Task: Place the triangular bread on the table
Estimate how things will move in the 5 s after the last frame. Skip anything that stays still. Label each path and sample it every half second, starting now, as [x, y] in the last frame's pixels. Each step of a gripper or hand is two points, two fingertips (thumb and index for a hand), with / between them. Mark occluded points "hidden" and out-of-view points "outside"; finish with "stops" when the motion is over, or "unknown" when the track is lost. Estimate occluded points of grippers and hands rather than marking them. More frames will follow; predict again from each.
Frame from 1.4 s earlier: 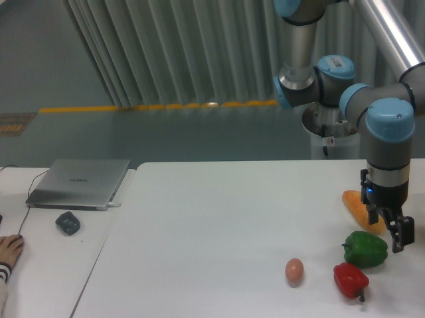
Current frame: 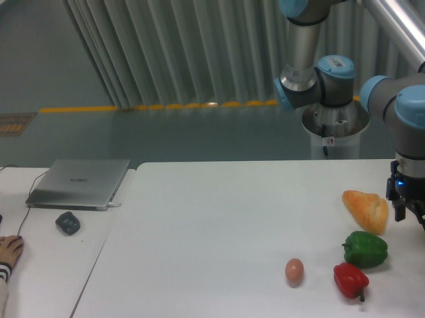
human hand on the right: outside outside [366, 217]/[376, 211] [376, 219]/[388, 214] outside outside outside outside outside outside outside
gripper: outside/[404, 220] [413, 239]/[386, 214] [408, 228]/[382, 205] [400, 228]/[376, 205] [385, 225]/[362, 202] [386, 229]/[363, 205] [396, 247]/[370, 223] outside/[401, 236] outside outside outside

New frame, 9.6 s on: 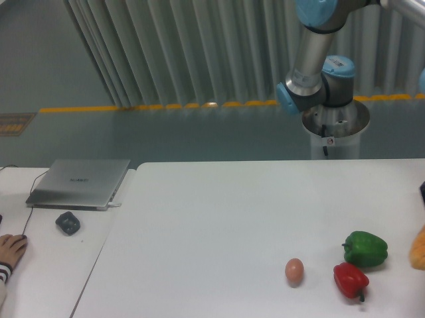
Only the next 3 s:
triangular golden bread: [424, 248] [411, 272] [407, 274] stops
gripper: outside [423, 260]/[413, 256] outside/[405, 261] outside/[404, 249] outside/[408, 225] outside/[407, 205] [421, 232]/[402, 203]

